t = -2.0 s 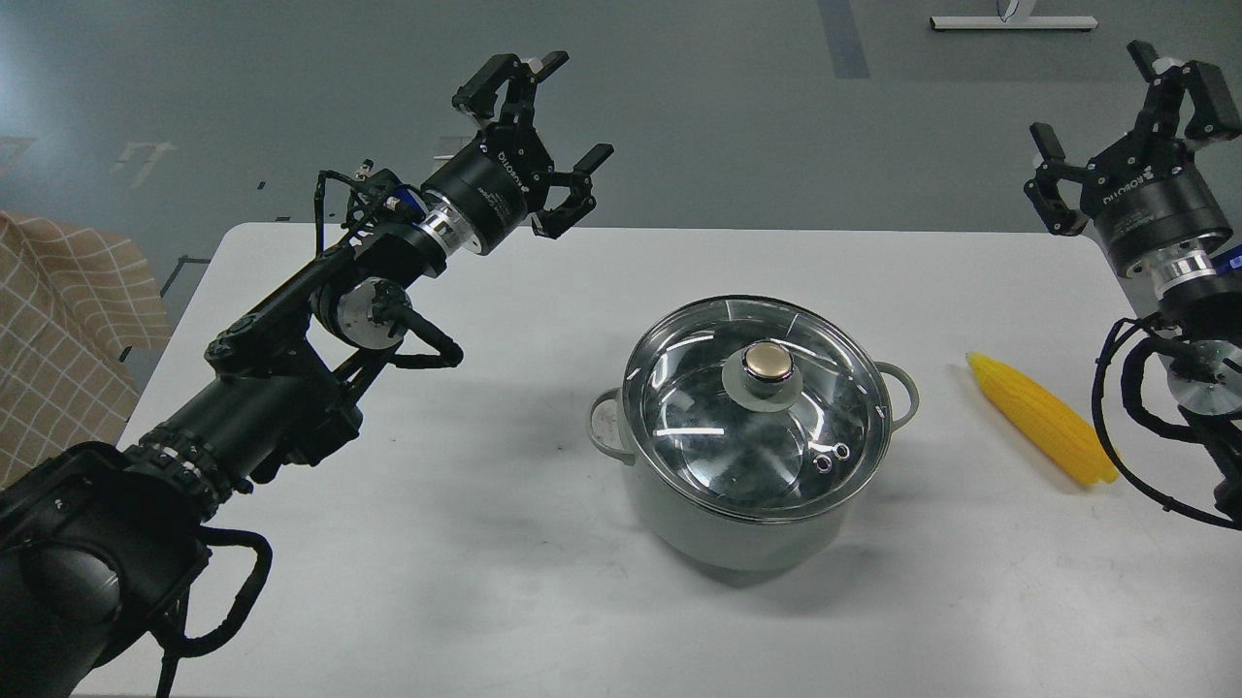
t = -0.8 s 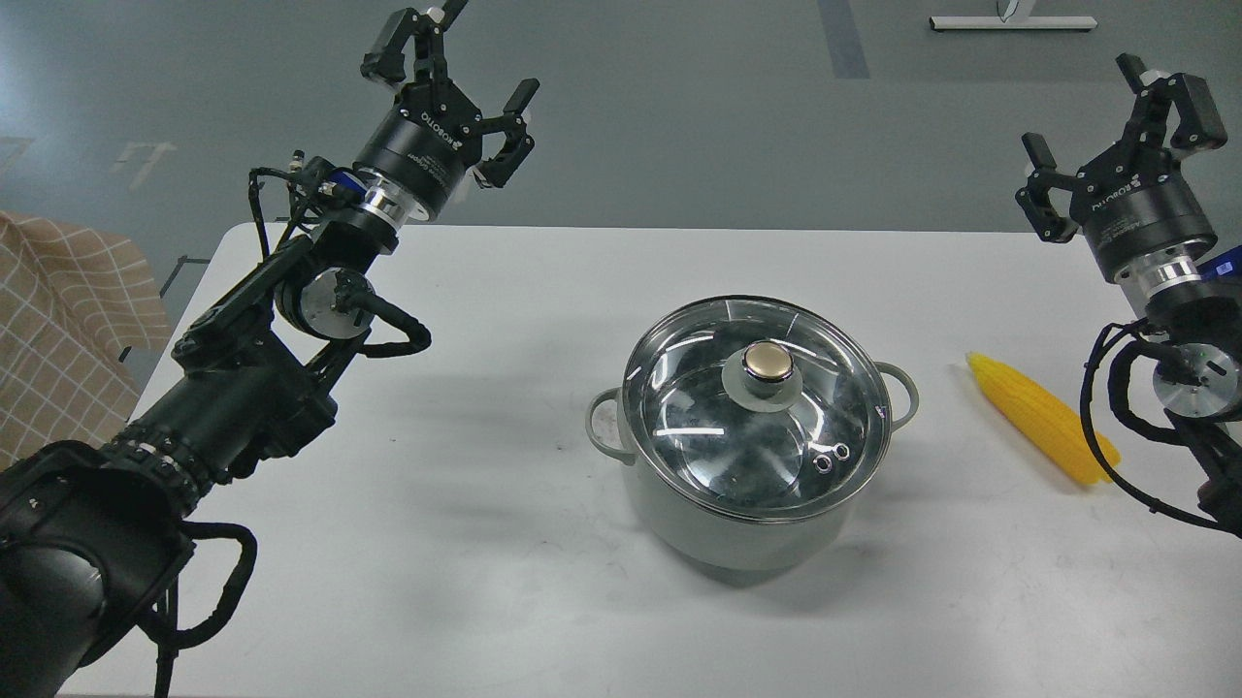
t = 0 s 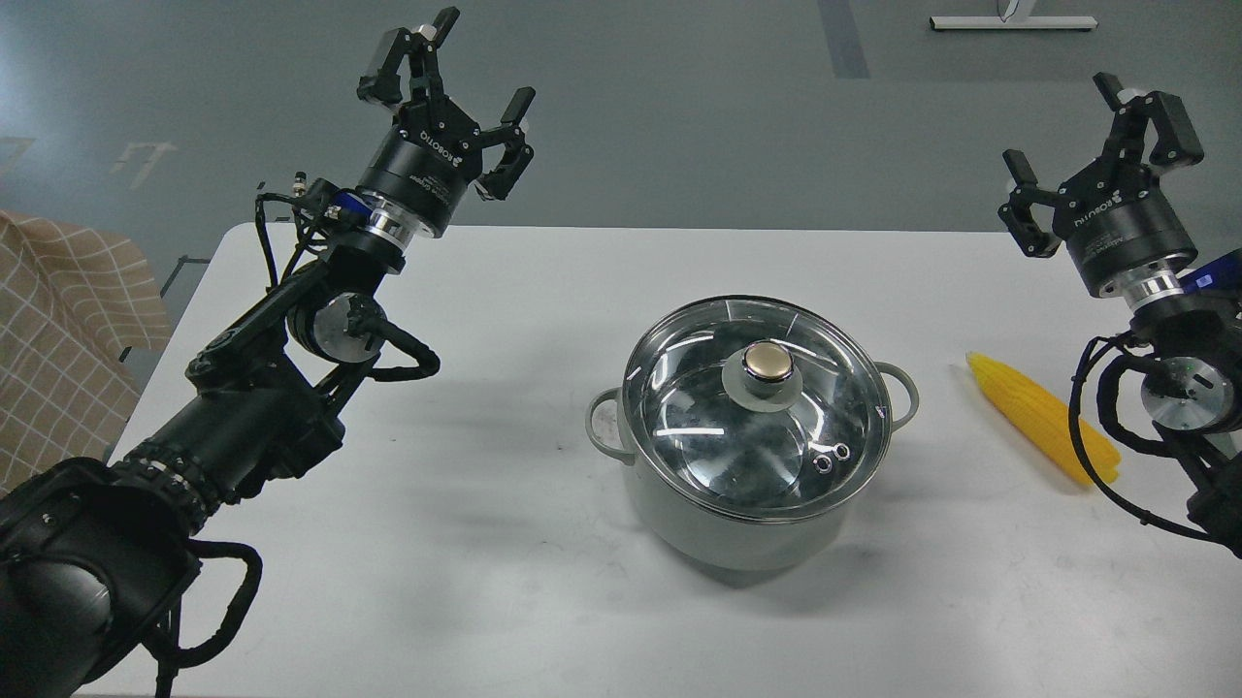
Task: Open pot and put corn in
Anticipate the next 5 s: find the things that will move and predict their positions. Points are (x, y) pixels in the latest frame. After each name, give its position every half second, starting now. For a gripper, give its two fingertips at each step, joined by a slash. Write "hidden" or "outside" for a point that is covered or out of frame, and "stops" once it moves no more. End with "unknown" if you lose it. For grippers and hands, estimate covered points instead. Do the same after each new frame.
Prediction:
glass pot lid: (757, 405) (757, 405) (757, 405) (757, 405) (757, 405) (757, 405) (757, 405) (762, 395) (779, 363) (564, 305) (404, 326)
robot's left gripper: (452, 19)/(525, 90) (475, 9)/(542, 86) outside/(715, 45) (852, 308)/(810, 220) (818, 377)/(780, 299) (796, 391)/(758, 318) (797, 397)/(765, 337) (782, 364)/(780, 360) (805, 321)/(804, 319) (545, 212)/(544, 210) (397, 297)/(394, 294)
robot's right gripper: (1095, 84)/(1009, 154) (1096, 87)/(1011, 157) (1099, 93)/(1016, 163) (1094, 96)/(1010, 165) (1089, 108)/(1007, 176) (1087, 116)/(1006, 184) (1085, 124)/(1005, 191) (1083, 127)/(1003, 193) (1093, 124)/(1012, 191) (1122, 124)/(1039, 192) (1111, 145)/(1031, 212)

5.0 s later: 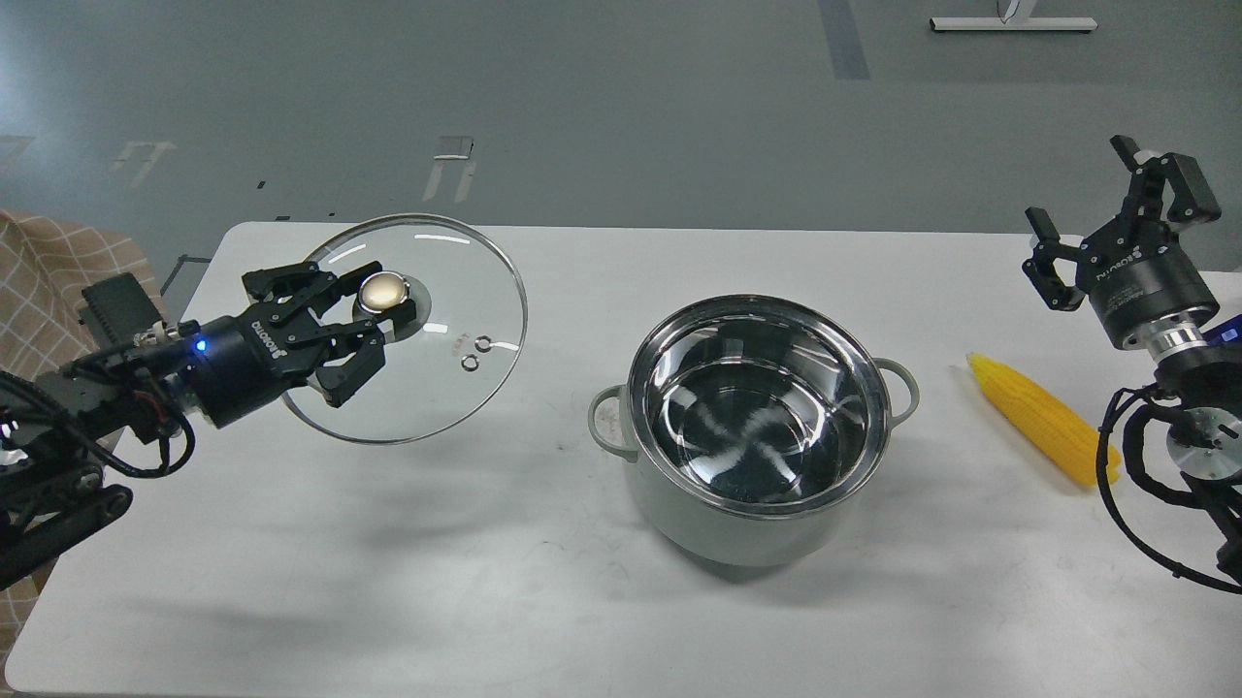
glass pot lid: (402, 328) (354, 422) (347, 432) stops
yellow corn cob: (1042, 419) (1042, 419) (1042, 419) (1042, 419) (1042, 419) (1042, 419) (1042, 419) (1042, 419) (1017, 340) (877, 242) (775, 338)
robot's left gripper: (394, 299)/(391, 296) (358, 391)/(354, 388) (357, 406)/(325, 389) (353, 389)/(300, 364) (314, 99)/(284, 128) outside/(393, 54) outside/(426, 65) outside/(434, 66) stops
robot's right gripper: (1111, 145)/(1031, 212) (1108, 158)/(1030, 223) (1108, 161)/(1030, 226) (1114, 161)/(1035, 226) (1106, 144)/(1082, 215) (1076, 319)/(1141, 330) (1047, 430)/(1116, 405) (1029, 440)/(1058, 427) (1012, 394)/(1025, 386) (902, 262)/(914, 248) (784, 378)/(793, 360)

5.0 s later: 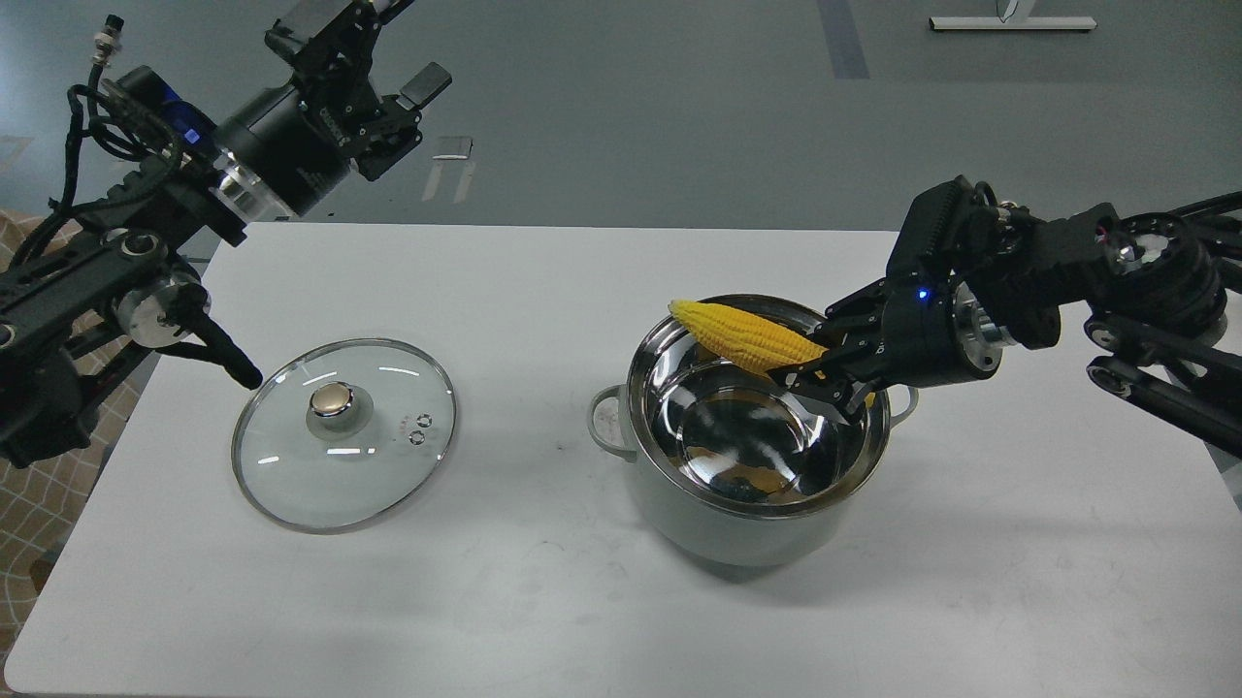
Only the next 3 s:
yellow corn cob: (767, 349) (761, 383) (757, 407) (755, 429) stops
robot's left gripper: outside/(440, 70) outside/(441, 75) outside/(444, 77) outside/(442, 77) outside/(454, 85) (439, 37)/(471, 115) unknown
robot's right gripper: (779, 387)/(788, 369) (767, 427)/(781, 398) (766, 447)/(789, 397) (765, 442)/(793, 383) (776, 155)/(835, 129) (896, 13)/(900, 81) unknown

